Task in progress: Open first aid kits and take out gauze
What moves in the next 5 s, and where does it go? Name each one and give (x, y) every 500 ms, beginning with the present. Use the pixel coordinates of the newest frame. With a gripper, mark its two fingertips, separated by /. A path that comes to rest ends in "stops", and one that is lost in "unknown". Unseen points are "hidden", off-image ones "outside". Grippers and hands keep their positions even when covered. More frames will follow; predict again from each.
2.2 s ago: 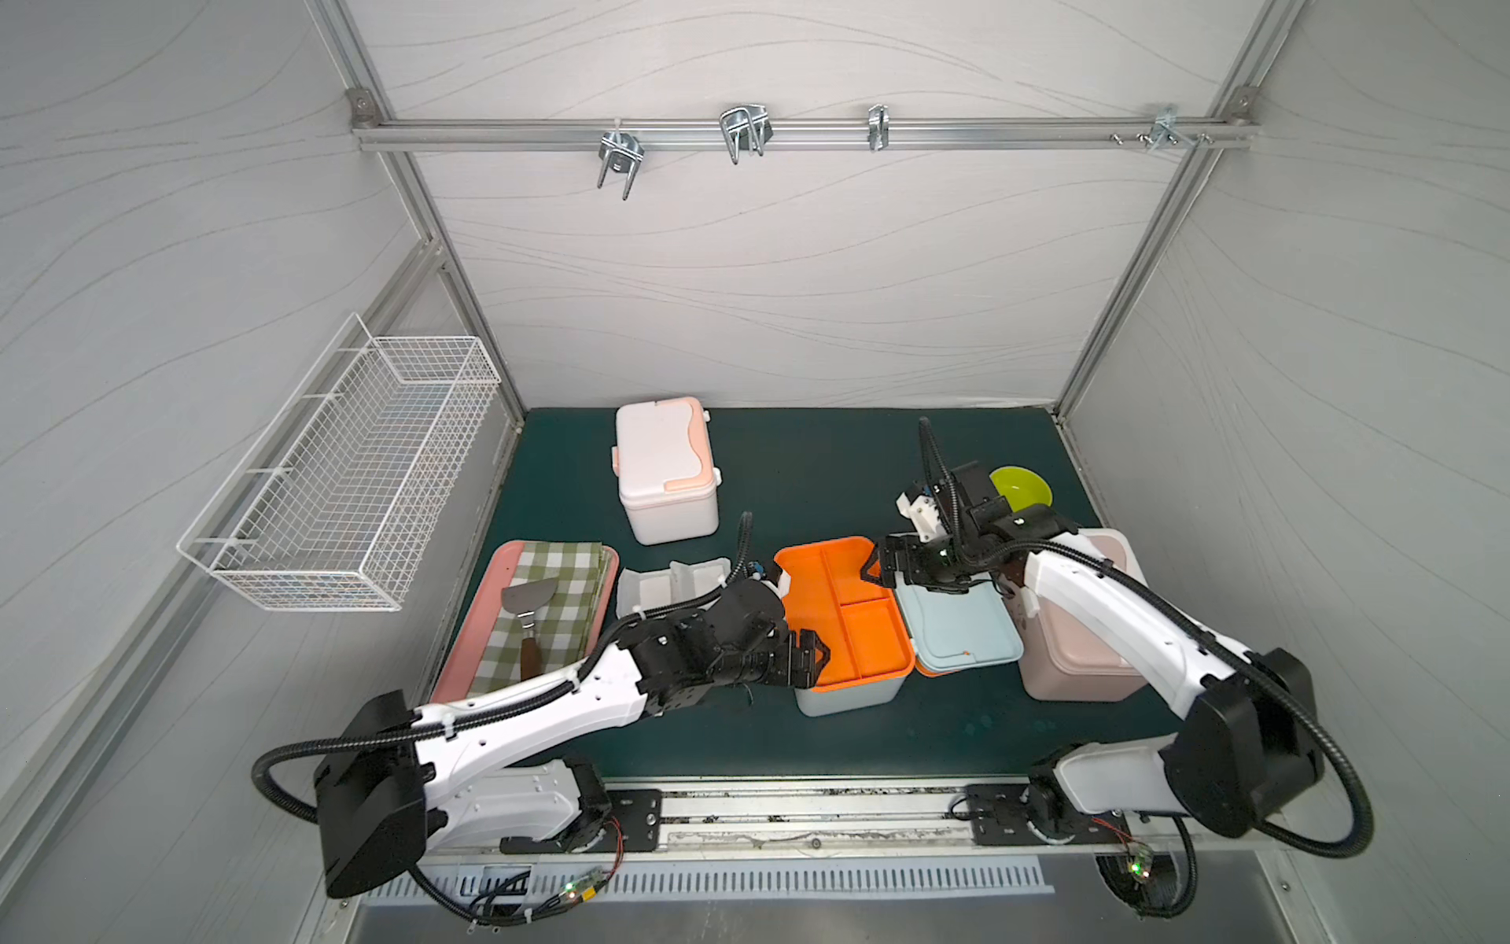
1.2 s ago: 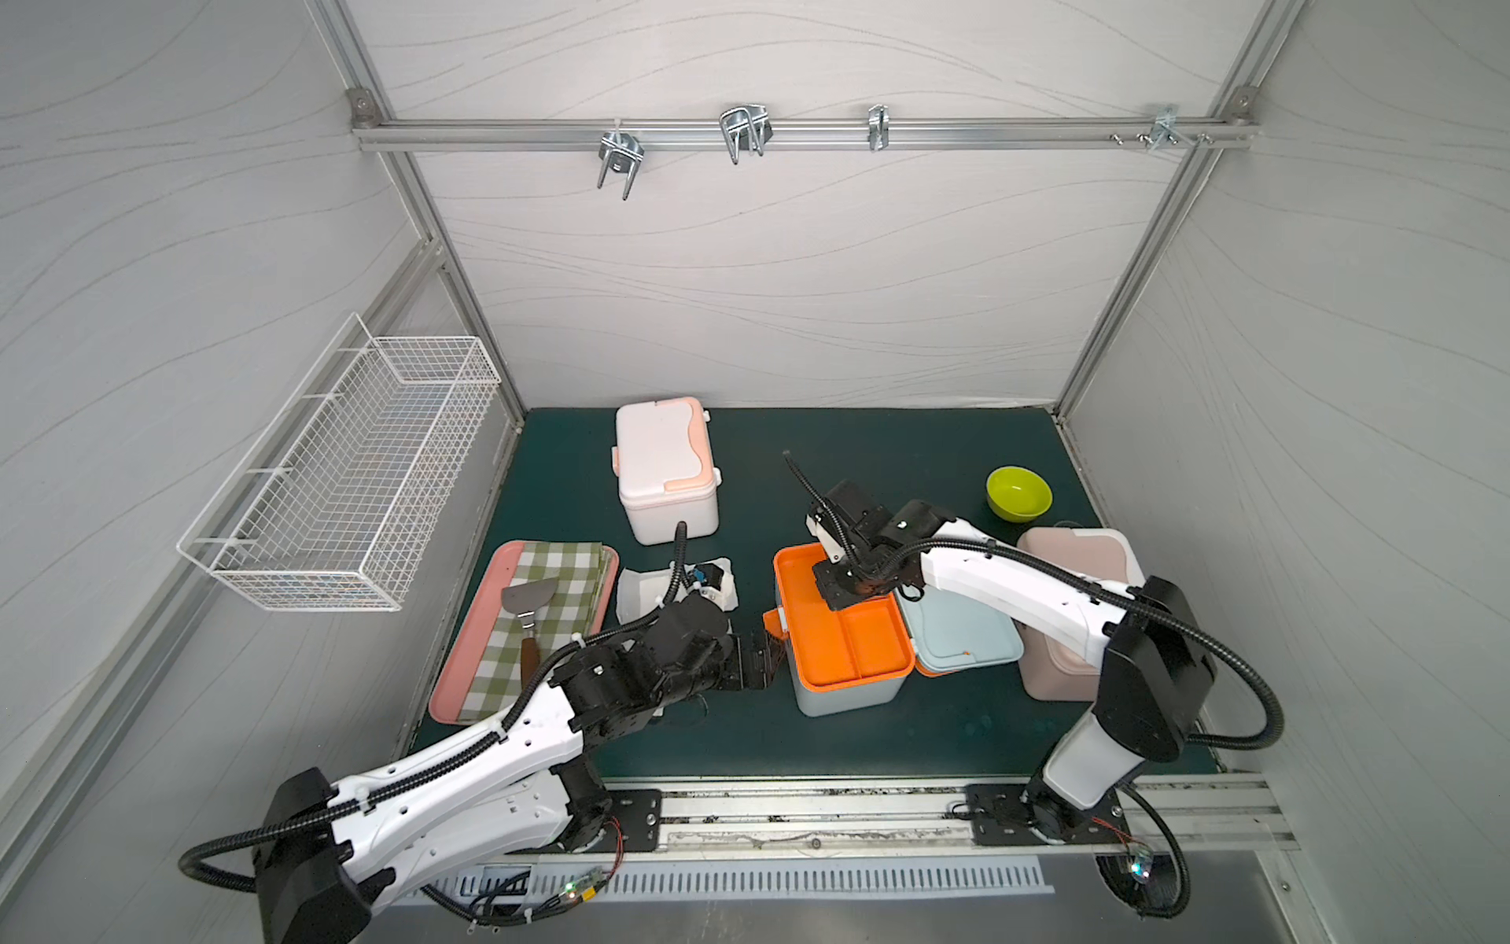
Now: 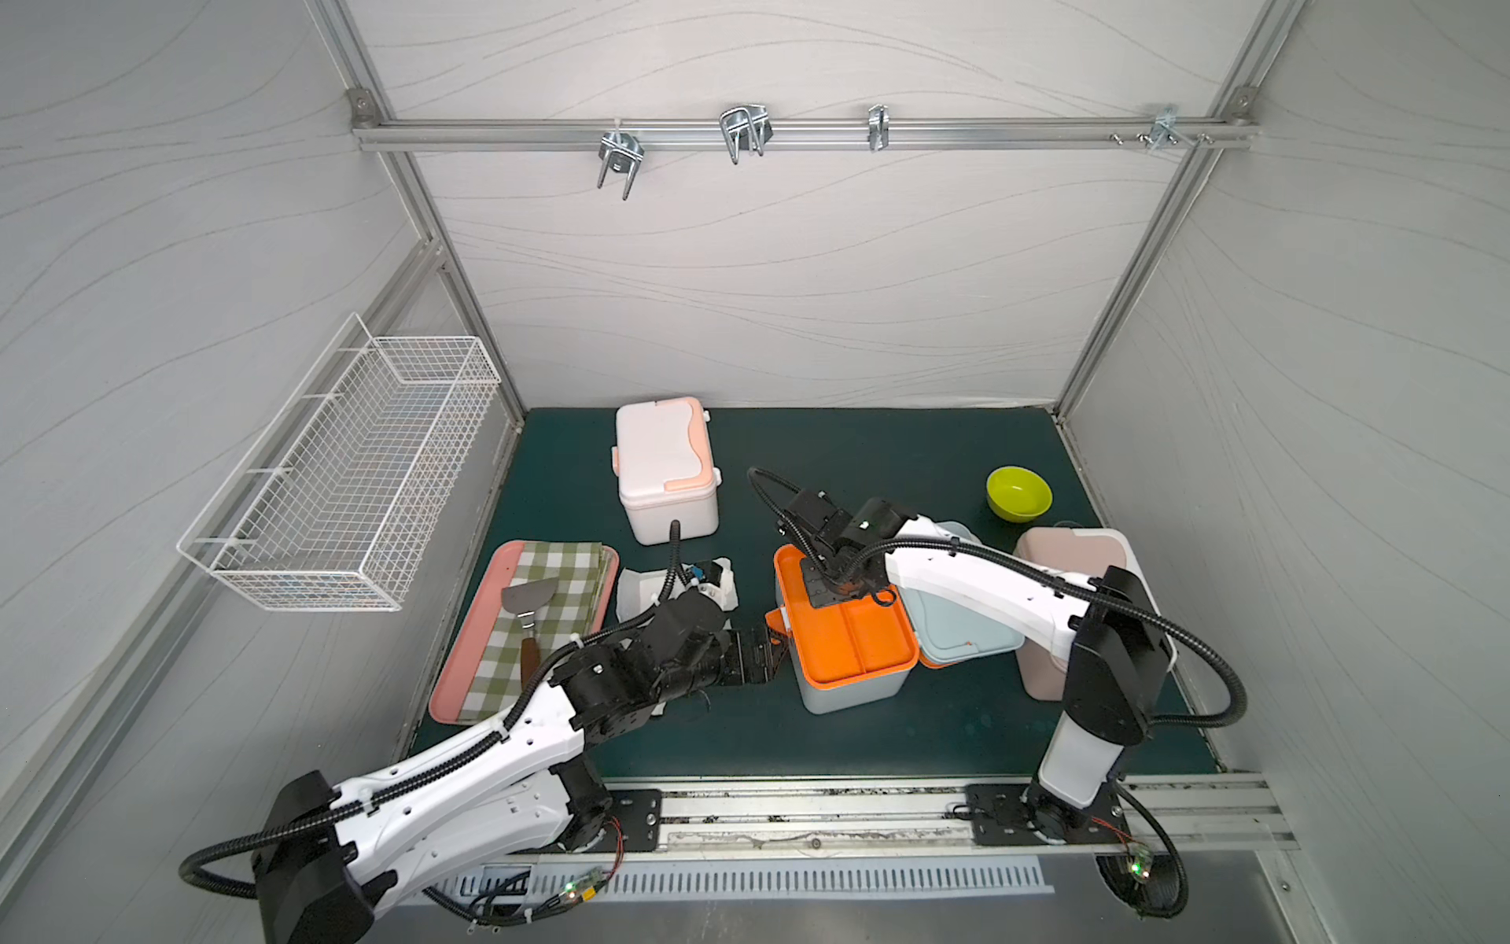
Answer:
orange divided tray: (845, 614) (847, 604) (967, 583) (1066, 585) (956, 564) (900, 584) (845, 604) stops
left gripper: (786, 640)/(776, 673) (781, 630)/(771, 666) (747, 616)/(740, 643) (725, 613)/(718, 633) (776, 614)/(767, 637) (774, 624)/(763, 648) (771, 635)/(760, 658) (771, 635)/(760, 658) (773, 635)/(762, 660) (802, 628)/(790, 657) (838, 619)/(826, 653)
right gripper: (805, 581)/(819, 604) (812, 573)/(823, 597) (953, 549)/(965, 579) (1068, 553)/(1077, 586) (946, 529)/(953, 573) (878, 548)/(887, 583) (809, 566)/(821, 592) (809, 574)/(821, 600) (802, 574)/(813, 600) (845, 569)/(857, 593) (901, 563)/(913, 584)

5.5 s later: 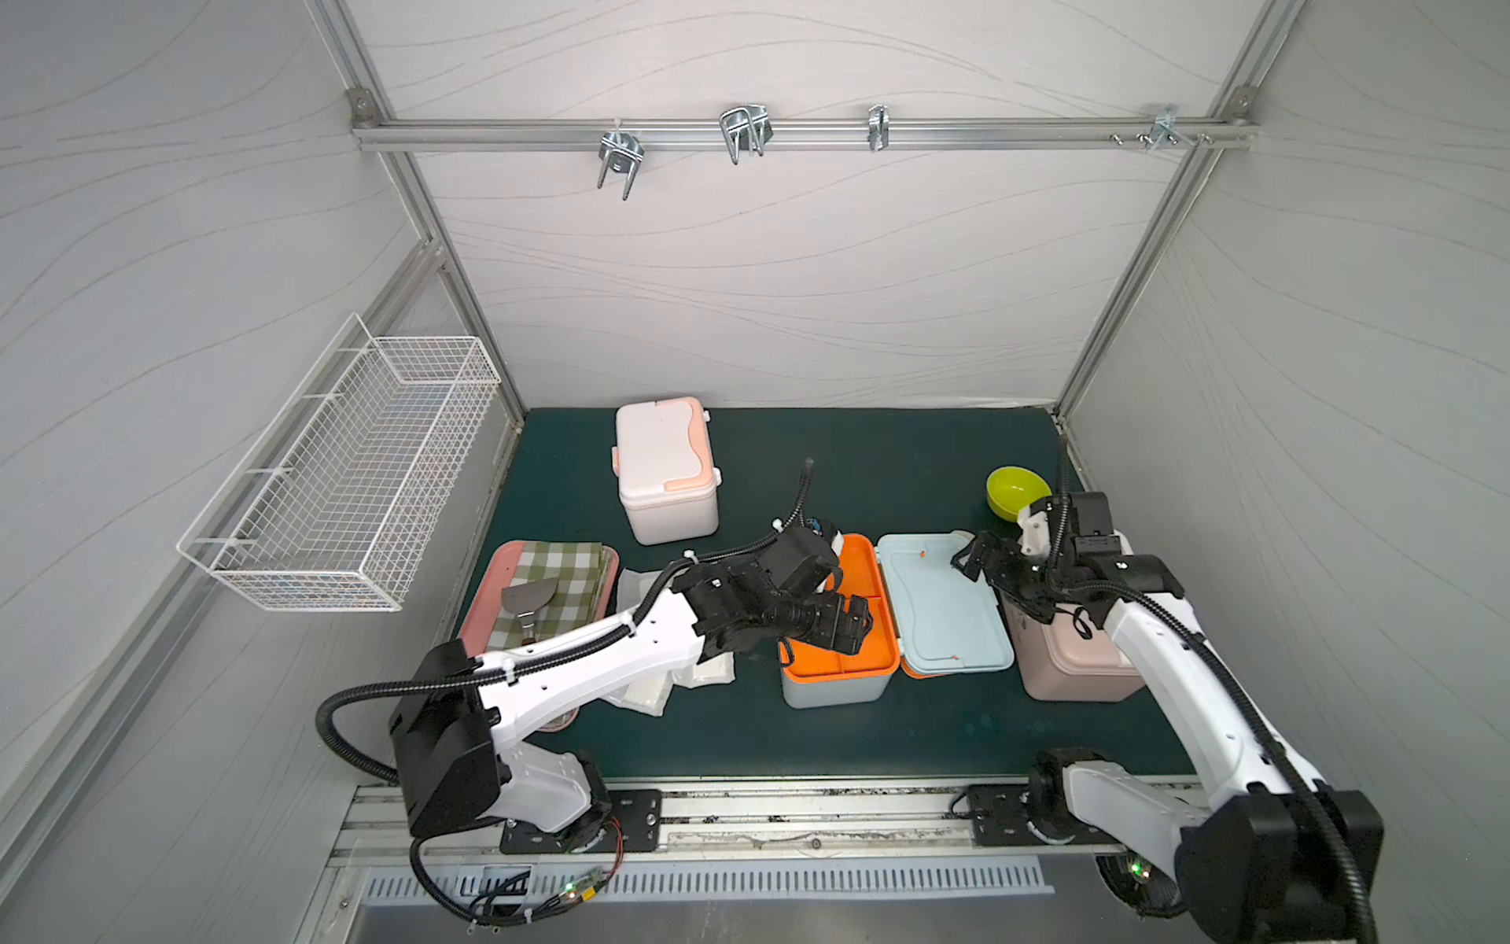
light blue first aid box with orange handle: (892, 614) (892, 614) (892, 614) (887, 611) (893, 600) (879, 599) (864, 603) (858, 610) stops
left gripper: (871, 611)/(859, 649) (864, 605)/(854, 642) (872, 606)/(865, 642) (880, 600)/(872, 635) (891, 594)/(886, 629) (891, 596)/(884, 624) (827, 602)/(818, 633) (792, 604)/(783, 634) (778, 596)/(767, 619) (778, 587)/(766, 606) (790, 581)/(778, 600)
right gripper: (953, 557)/(965, 576) (947, 568)/(961, 587) (935, 580)/(947, 596) (937, 567)/(951, 586) (933, 535)/(943, 550) (916, 526)/(926, 540) (862, 557)/(872, 572) (845, 573)/(856, 589) (838, 580)/(852, 600) (834, 586)/(851, 612) (837, 592)/(855, 621)

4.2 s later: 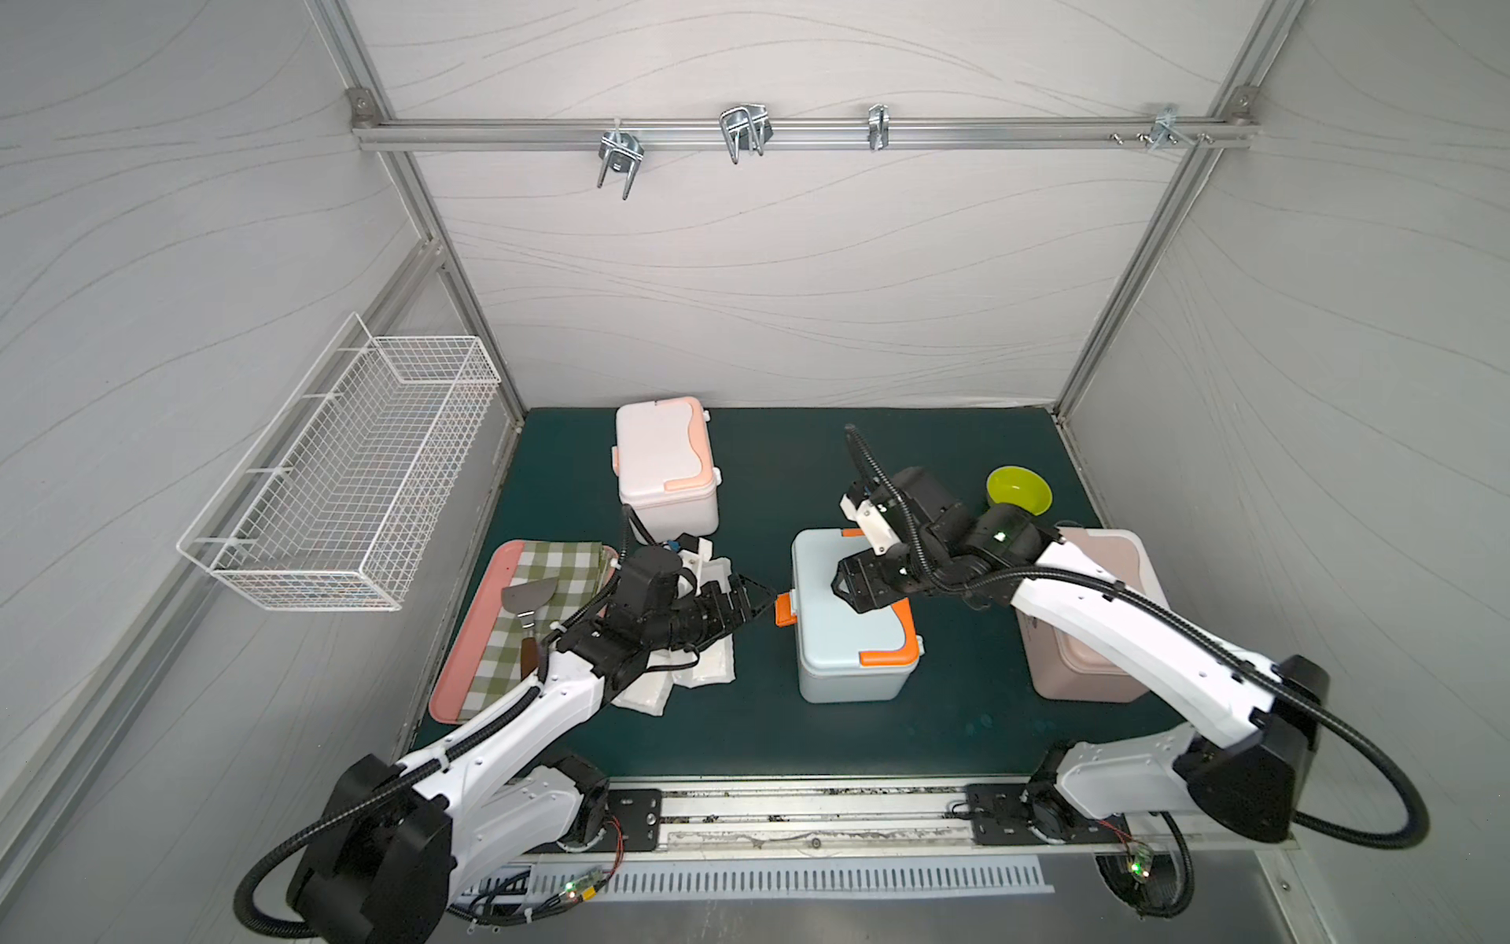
left gripper: (771, 590)/(760, 609) (783, 584)/(772, 603) (795, 578)/(783, 597) (807, 579)/(796, 597) (819, 580)/(809, 597) (821, 579)/(810, 598) (818, 577)/(803, 599) (813, 574)/(797, 601) (808, 576)/(792, 603) (801, 580)/(787, 606) (788, 588)/(775, 609)
right gripper: (833, 583)/(849, 607) (835, 589)/(853, 616) (838, 595)/(856, 625) (851, 599)/(871, 624) (865, 603)/(886, 623) (873, 603)/(893, 624) (876, 602)/(896, 627) (866, 598)/(885, 626) stops

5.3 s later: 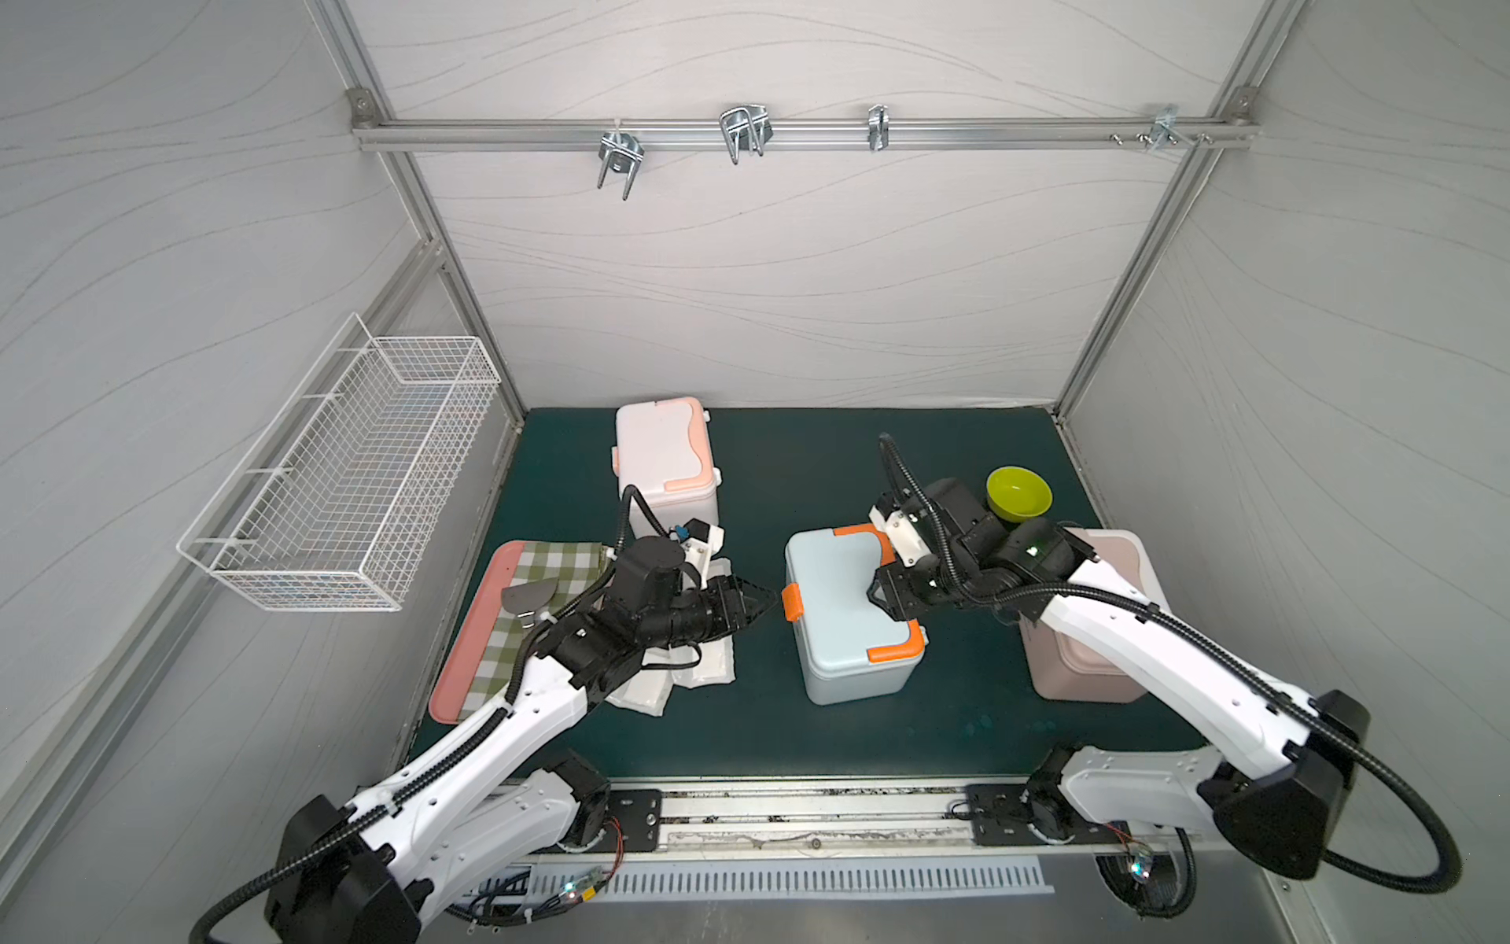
left gripper: (779, 592)/(767, 611) (777, 592)/(768, 615) (774, 592)/(767, 618) (797, 585)/(790, 614) (793, 592)/(786, 618) (795, 595)/(788, 621) (816, 592)/(807, 614) (830, 586)/(821, 608) (837, 583)/(827, 605) (794, 590)/(781, 617) (738, 602)/(731, 638)
right gripper: (866, 590)/(887, 614) (857, 590)/(877, 614) (849, 590)/(868, 614) (845, 590)/(866, 614) (845, 592)/(866, 616) (845, 595)/(866, 618) (890, 599)/(904, 621) (882, 607)/(898, 627) (880, 592)/(895, 613) (856, 673)/(887, 701) (811, 716)/(844, 744)

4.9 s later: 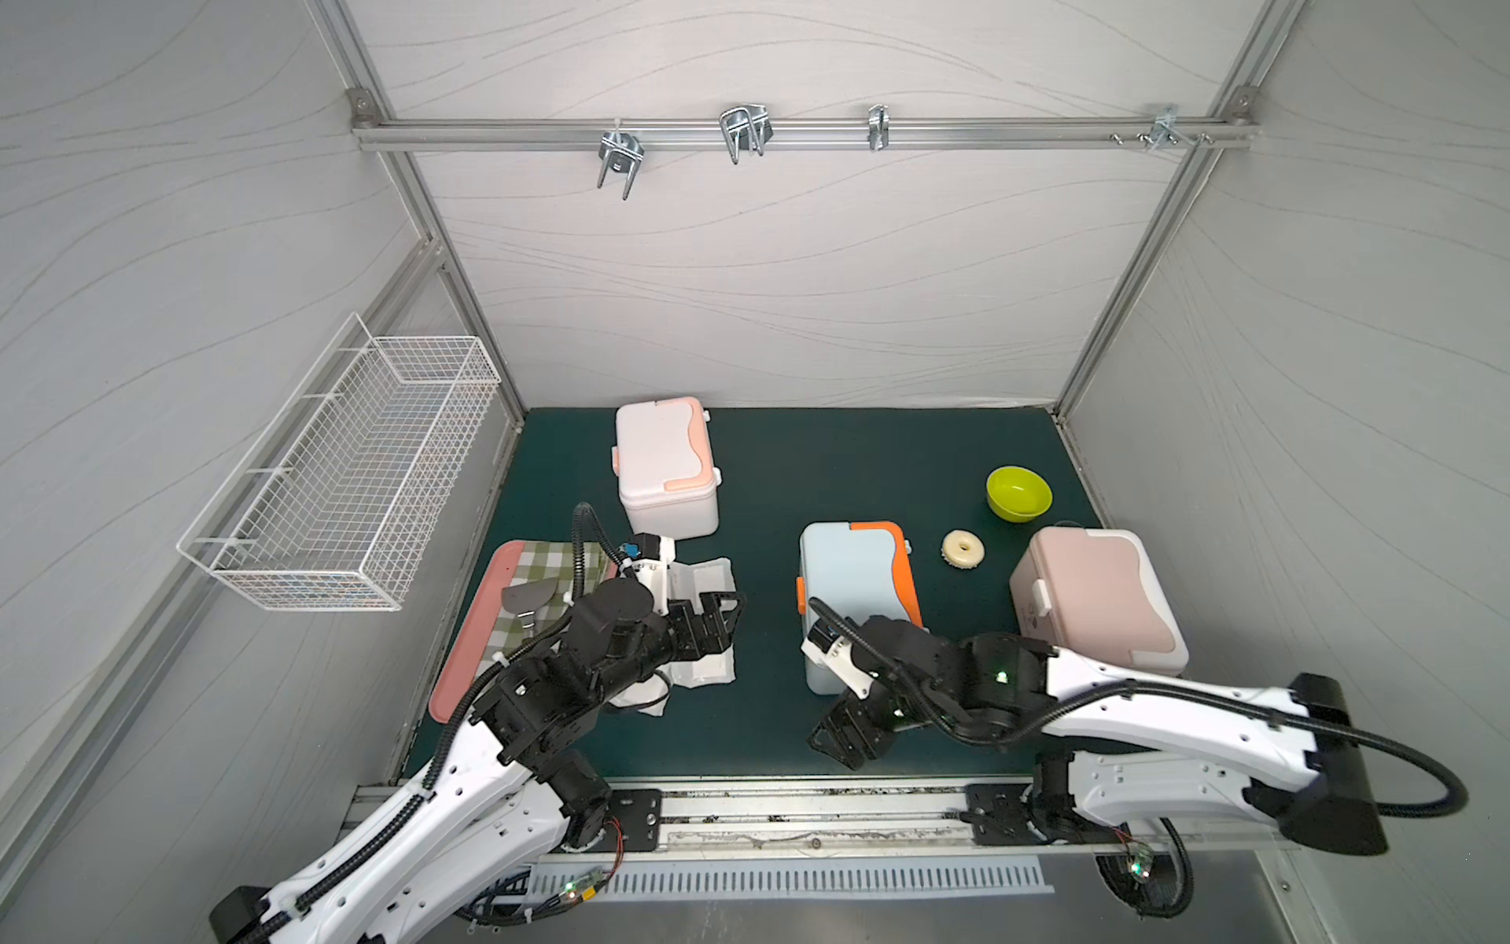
light blue first aid box with orange handle: (861, 607) (857, 546) (863, 492) (881, 455) (885, 452) stops
white first aid box with peach handle: (665, 470) (665, 470) (665, 470) (665, 470) (665, 470) (665, 470) (665, 470) (696, 464) (719, 461) (736, 461) (748, 462)
left gripper: (739, 602)/(731, 637) (737, 605)/(730, 640) (738, 607)/(731, 642) (732, 595)/(726, 629) (691, 535)/(688, 566) (649, 475)/(650, 502) (634, 445)/(636, 468) (684, 438)/(688, 459) (699, 439)/(703, 461) (709, 439)/(714, 460) (730, 433)/(734, 452)
right gripper: (809, 739)/(845, 767) (817, 625)/(839, 650) (831, 537)/(846, 559) (850, 496)/(866, 518) (843, 500)/(852, 523) (836, 504)/(838, 529) (842, 501)/(843, 526) (850, 489)/(856, 513) (819, 452)/(829, 471) (790, 429)/(802, 443) (777, 433)/(788, 448)

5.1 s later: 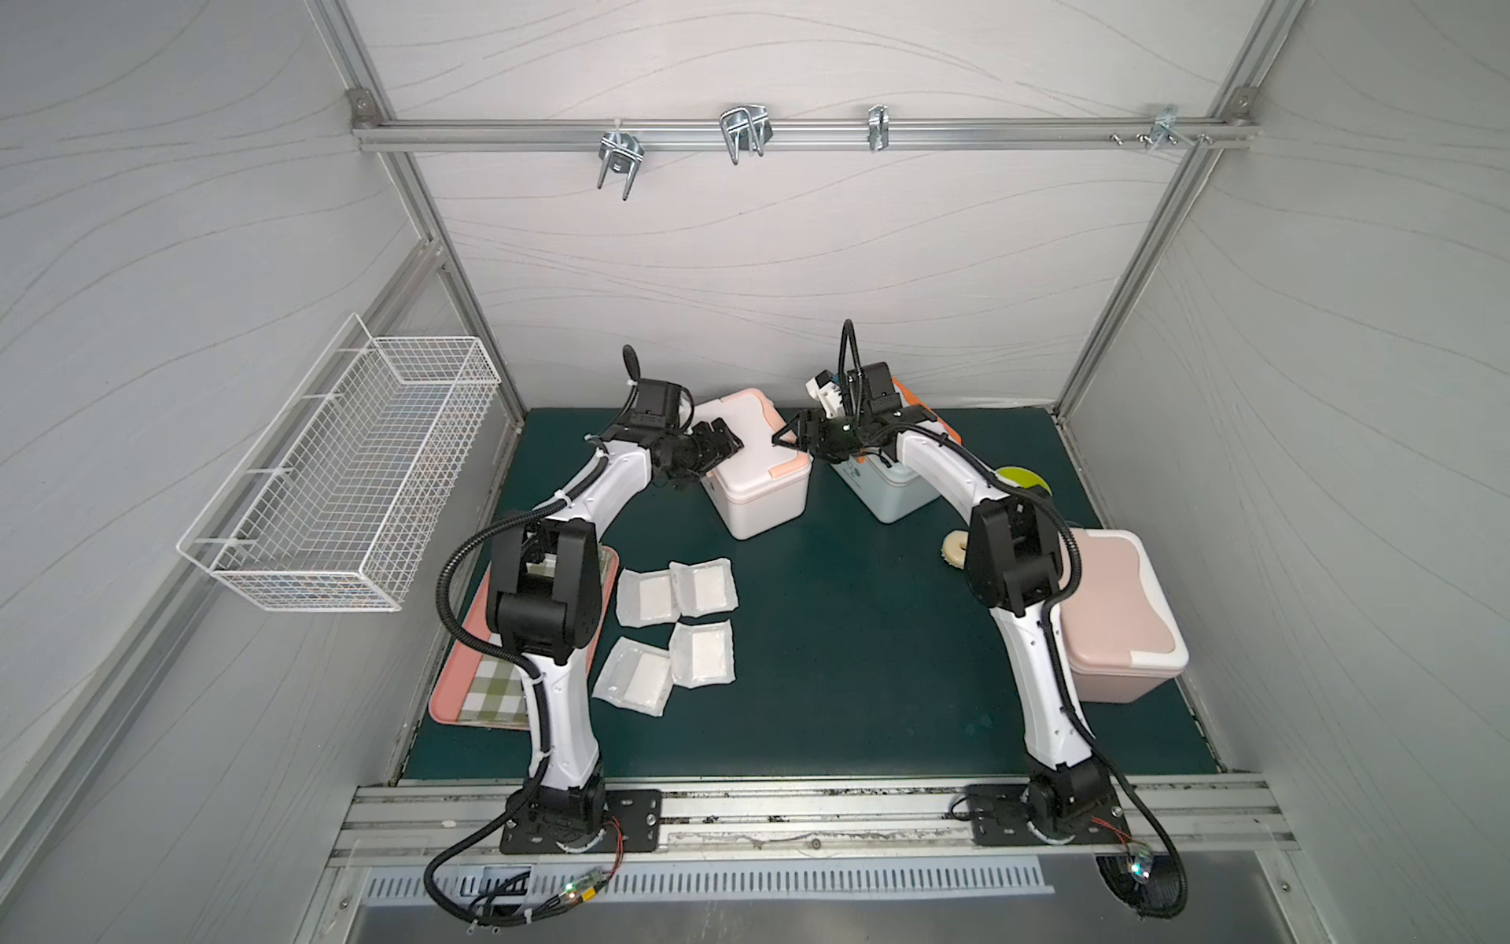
white first aid box with peach handle: (750, 463) (793, 489) (835, 514) (845, 530) (855, 547) (864, 559) (878, 567) (909, 591) (914, 610) (918, 617) (922, 620)
left gripper: (734, 432)/(739, 451) (782, 477)/(785, 499) (830, 522)/(830, 548) (829, 515)/(826, 542) (827, 508)/(822, 536) (830, 499)/(825, 525) (872, 529)/(865, 553) (899, 593)/(893, 620) (909, 632)/(900, 662) (889, 618)/(879, 644) (863, 592)/(851, 611)
right gripper: (774, 434)/(786, 448) (812, 481)/(823, 498) (849, 529)/(861, 548) (866, 538)/(878, 558) (883, 547)/(895, 568) (898, 548)/(911, 569) (909, 537)/(923, 554) (921, 569)/(938, 587) (926, 608)/(943, 633) (920, 608)/(937, 632) (911, 598)/(928, 619)

